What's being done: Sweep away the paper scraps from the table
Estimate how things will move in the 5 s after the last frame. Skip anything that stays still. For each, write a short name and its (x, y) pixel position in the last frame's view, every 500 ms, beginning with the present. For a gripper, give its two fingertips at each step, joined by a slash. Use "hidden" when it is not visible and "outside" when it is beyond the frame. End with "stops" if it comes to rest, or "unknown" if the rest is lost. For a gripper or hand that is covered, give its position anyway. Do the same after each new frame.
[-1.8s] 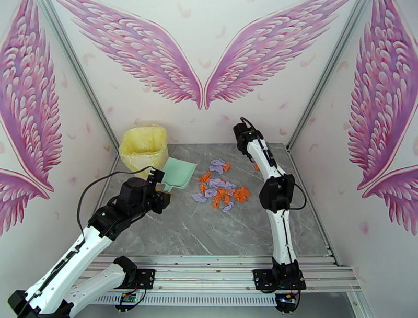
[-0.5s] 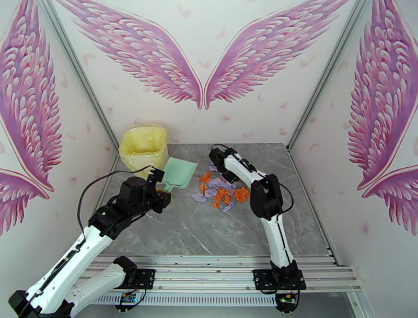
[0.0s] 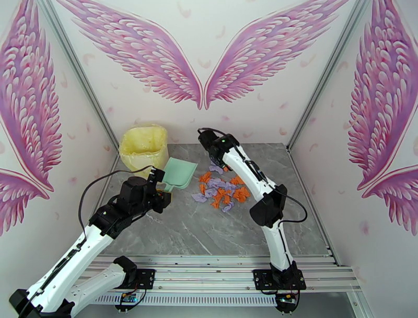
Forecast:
green dustpan: (178, 175) (178, 175) (177, 175) (187, 186) (192, 213) (195, 224) (202, 224) (210, 222) (218, 220) (221, 217) (222, 214)
green hand brush: hidden hidden hidden (229, 170) (242, 173) (250, 171) (247, 177) (242, 185) (236, 193) (235, 195) (234, 197)
orange paper scrap: (202, 188) (202, 188) (202, 190) hidden (199, 192) (199, 192) (198, 192) (196, 191) (194, 191) (192, 191) (190, 192)
orange paper scrap: (225, 168) (227, 167) hidden (232, 185) (232, 185) (232, 185) (229, 184) (225, 184) (221, 184) stops
orange paper scrap: (237, 181) (243, 179) hidden (242, 184) (243, 183) (243, 183) (238, 188) (231, 194) (224, 200) (223, 202) (224, 204)
orange paper scrap: (242, 194) hidden (241, 197) (243, 197) (243, 197) (243, 197) (242, 200) (240, 203) (238, 207) (236, 208) (233, 210)
orange paper scrap: (226, 196) (226, 196) (227, 198) (227, 204) (227, 205) (227, 205) (227, 206) (226, 207) (226, 208) (224, 211) (222, 214)
small orange paper scrap: (221, 191) (221, 191) (221, 194) (222, 198) (222, 198) (222, 198) (219, 199) (216, 199) (213, 200) (210, 200) (206, 201)
purple paper scrap: (216, 167) hidden hidden (221, 179) (222, 179) (222, 179) (220, 179) (217, 179) stops
purple paper scrap: (199, 197) (199, 197) (198, 198) (196, 199) (196, 200) (196, 200) (194, 200) (192, 200) (189, 200) (186, 199) (183, 199)
purple paper scrap: (210, 192) (210, 192) (210, 194) (208, 195) (208, 196) (208, 196) (206, 196) (204, 197) (202, 197) (199, 198) (196, 198)
purple paper scrap: (216, 183) (216, 183) (211, 186) (210, 189) (210, 189) (210, 189) (209, 190) (207, 190) (206, 191) (204, 192) (203, 192)
purple paper scrap: (229, 186) (227, 188) (225, 188) (228, 193) (229, 194) (229, 194) (227, 195) (224, 195) (221, 196) stops
purple paper scrap: (228, 207) (228, 207) (228, 207) (229, 212) (229, 213) (229, 213) (229, 214) (230, 215) (230, 217) (228, 219) (226, 220)
left gripper: (163, 192)/(168, 194) (163, 192)/(168, 194) (163, 192)/(168, 194) (172, 199)/(177, 203) (177, 223)/(182, 227) (181, 234)/(186, 238) (188, 233)/(193, 237) (196, 230)/(200, 234) (204, 226)/(208, 230) (206, 224)/(210, 228) (207, 222)/(211, 226)
right gripper: (217, 163)/(222, 161) (205, 168)/(210, 166) (210, 179)/(215, 177) (224, 172)/(229, 170) (238, 173)/(243, 171) (245, 170)/(249, 168) (241, 175)/(246, 173) (236, 183)/(240, 181) (230, 191)/(235, 189) (230, 194)/(234, 191) (230, 195)/(235, 193)

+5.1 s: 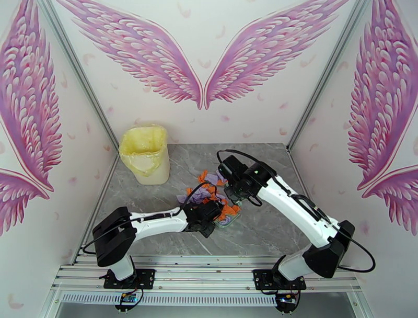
green dustpan: (223, 214) (221, 203) (203, 190) (172, 161) (156, 146) (147, 139) (141, 140) (145, 139) (144, 136) (142, 136) (138, 133)
green hand brush: (234, 197) (248, 189) (249, 192) (245, 196) (243, 197) (242, 200) (241, 203) (240, 207) (239, 207) (237, 207) (236, 210)
orange paper scrap: (224, 204) (225, 197) (209, 183) (176, 154) (160, 140) (150, 133) (143, 136) (150, 137) hidden hidden hidden
orange paper scrap: (233, 210) (233, 194) (215, 177) (183, 147) (165, 134) (155, 129) (147, 133) (152, 134) hidden hidden hidden
orange paper scrap: (221, 215) (217, 205) (199, 192) (168, 166) (152, 152) (144, 144) (134, 143) hidden hidden hidden hidden
purple paper scrap: (219, 197) (216, 187) (197, 173) (161, 145) (147, 135) (146, 128) hidden hidden hidden hidden hidden
purple paper scrap: (225, 221) (223, 210) (206, 196) (177, 167) (164, 150) (155, 141) (147, 143) (151, 145) hidden hidden hidden
left gripper: (207, 221)/(211, 225) (204, 215)/(208, 219) (187, 203)/(192, 206) (159, 179)/(165, 181) (145, 162)/(151, 164) (137, 152)/(142, 154) (132, 149)/(137, 151) (139, 147)/(144, 149) (144, 146)/(149, 148) stops
right gripper: (231, 196)/(235, 193) (248, 191)/(251, 187) (248, 194)/(251, 190) (245, 198)/(248, 194) (244, 200)/(247, 196) (244, 203)/(246, 199) (243, 206)/(245, 201) (243, 209)/(244, 204) (242, 210)/(243, 205) (242, 210)/(242, 205) (240, 213)/(241, 207)

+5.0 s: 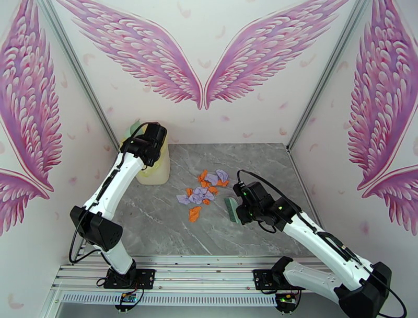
green dustpan: (138, 133) (140, 131) (137, 130) (141, 121) (153, 158) (175, 213) (182, 230) stops
green hand brush: (236, 210) (234, 209) (234, 210) (234, 210) (234, 202) (234, 183) (222, 170) (195, 166) (202, 177) (208, 187) (208, 193)
orange paper scrap: (189, 192) (189, 192) (189, 192) (189, 192) (189, 192) (189, 192) (189, 192) (189, 192) hidden hidden (215, 196)
small orange paper scrap: (206, 202) (206, 202) (206, 202) (206, 202) (206, 202) (206, 202) (206, 202) (206, 202) (216, 202) (226, 202) (232, 202)
purple paper scrap: (183, 199) (183, 199) (183, 199) (183, 199) (183, 199) (183, 199) (183, 199) (183, 199) hidden hidden (212, 201)
purple paper scrap: (195, 198) (195, 198) (195, 198) (195, 198) (195, 198) (195, 198) (195, 198) (195, 198) (206, 199) (216, 200) (222, 200)
left gripper: (146, 147)/(150, 149) (150, 145)/(153, 148) (146, 145)/(150, 148) (143, 143)/(148, 145) (139, 178)/(144, 180) (159, 223)/(164, 227) (167, 239)/(171, 243) (163, 241)/(167, 245) stops
right gripper: (240, 213)/(241, 207) (240, 212)/(240, 207) (240, 213)/(240, 207) (239, 213)/(240, 207) (238, 204)/(239, 199) (234, 186)/(236, 182) (221, 172)/(224, 168) (199, 166)/(199, 160) (207, 175)/(207, 170) (215, 185)/(215, 180) (217, 192)/(216, 186)

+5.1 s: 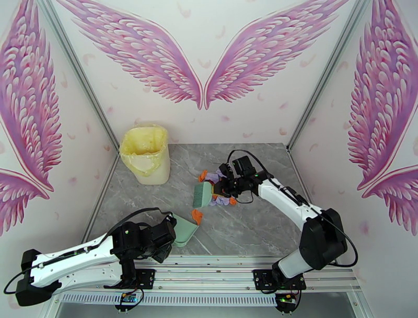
green dustpan: (181, 231) (181, 231) (181, 230) (187, 223) (196, 200) (181, 192) (186, 200) (187, 204) stops
green hand brush: (206, 194) (198, 209) (206, 211) (214, 191) (196, 172) (197, 174) (208, 178) (220, 174) (227, 166) (231, 171) (226, 183)
orange paper scrap: (202, 176) (202, 176) (202, 176) (202, 176) (201, 177) (204, 177) (215, 180) (219, 185) (217, 180) (217, 179) (211, 180)
orange paper scrap: (197, 217) (198, 219) hidden (221, 211) stops
purple paper scrap: (216, 176) (216, 176) (216, 176) (216, 176) (218, 175) (219, 176) (223, 179) (228, 181) (227, 178) (226, 178) (219, 183)
left gripper: (163, 241)/(168, 245) (163, 241)/(168, 245) (163, 241)/(168, 245) (168, 234)/(172, 238) (178, 205)/(181, 209) (166, 194)/(169, 198) (170, 199)/(172, 204) (173, 202)/(174, 206) stops
right gripper: (215, 192)/(214, 186) (205, 206)/(204, 201) (212, 208)/(212, 203) (218, 190)/(218, 185) (198, 171)/(198, 167) (202, 172)/(202, 167) (215, 175)/(213, 171) (226, 172)/(225, 167) (230, 166)/(231, 162) (231, 173)/(234, 170) (225, 185)/(229, 182)

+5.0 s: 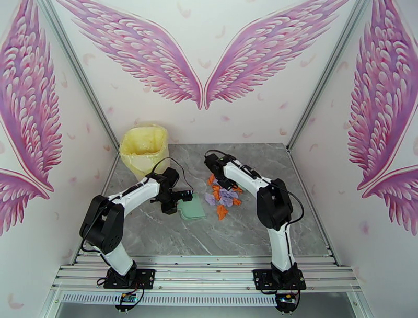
green hand brush: (226, 183) (226, 192) (215, 196) (218, 188) (241, 204) (239, 222) (224, 221) (216, 211) (208, 204) (212, 209) (220, 217)
orange paper scrap: (211, 180) (202, 180) (200, 178) stops
orange paper scrap: (217, 195) (212, 207) (202, 213) (199, 214) stops
orange paper scrap: (238, 190) hidden (209, 193) (208, 190) (211, 191) (212, 192) (212, 192) (212, 192) hidden hidden hidden
orange paper scrap: (221, 212) (221, 221) (222, 224) (222, 224) (222, 224) (222, 224) (213, 222) (204, 220) stops
small orange paper scrap: (236, 202) (235, 204) (222, 211) (214, 211) (213, 211) (213, 211) (215, 208) hidden (212, 205) stops
purple paper scrap: (219, 183) (207, 185) (206, 183) (207, 181) stops
purple paper scrap: (210, 198) (203, 203) (192, 211) (190, 213) stops
purple paper scrap: (226, 201) (224, 208) (212, 213) (208, 214) (208, 214) (208, 214) (206, 213) (202, 210) (197, 207) (199, 207) (203, 208)
purple paper scrap: (228, 194) (216, 200) (202, 204) (198, 205) stops
right gripper: (225, 185)/(229, 182) (220, 190)/(224, 187) (212, 192)/(216, 189) (216, 185)/(220, 183) (236, 202)/(240, 199) (236, 218)/(241, 215) (225, 216)/(229, 212) (217, 206)/(220, 202) (209, 200)/(212, 196) (213, 204)/(216, 201) (219, 211)/(223, 208)

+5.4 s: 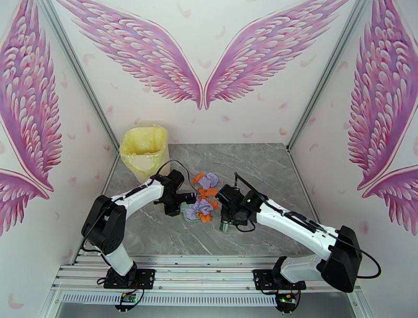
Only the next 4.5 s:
green dustpan: (192, 208) (192, 208) (192, 208) (194, 207) (195, 195) (189, 168) (167, 146) (144, 139) stops
green hand brush: (225, 222) (211, 215) (215, 210) (235, 207) (243, 208) (244, 209) (243, 210) (241, 213) (241, 215) (238, 217)
orange paper scrap: (200, 215) (199, 214) (200, 215) (203, 214) (207, 201) (202, 175) (179, 149) (156, 140) (149, 146) hidden
orange paper scrap: (206, 218) (202, 215) (204, 215) (207, 214) (211, 200) (207, 172) (184, 146) (160, 136) (153, 143) (153, 148)
purple paper scrap: (191, 214) (190, 214) (191, 214) (193, 213) (195, 201) (190, 176) (169, 154) (146, 146) (142, 150) hidden
purple paper scrap: (205, 208) (201, 206) (202, 206) (204, 206) (207, 191) (201, 165) (177, 141) (152, 133) (148, 138) hidden
purple paper scrap: (197, 205) (195, 205) (196, 205) (197, 205) (199, 190) (192, 164) (168, 142) (144, 136) hidden hidden
left gripper: (178, 205)/(178, 210) (178, 205)/(178, 210) (178, 205)/(178, 210) (179, 205)/(180, 210) (178, 196)/(180, 201) (172, 175)/(174, 180) (152, 156)/(155, 160) (133, 149)/(136, 153) (131, 152)/(135, 155) (138, 150)/(142, 154)
right gripper: (224, 217)/(228, 213) (212, 211)/(215, 207) (218, 211)/(219, 206) (237, 209)/(238, 204) (245, 210)/(246, 205) (246, 210)/(247, 205) (245, 212)/(246, 206) (244, 214)/(245, 208) (243, 216)/(244, 211) (240, 218)/(242, 213)

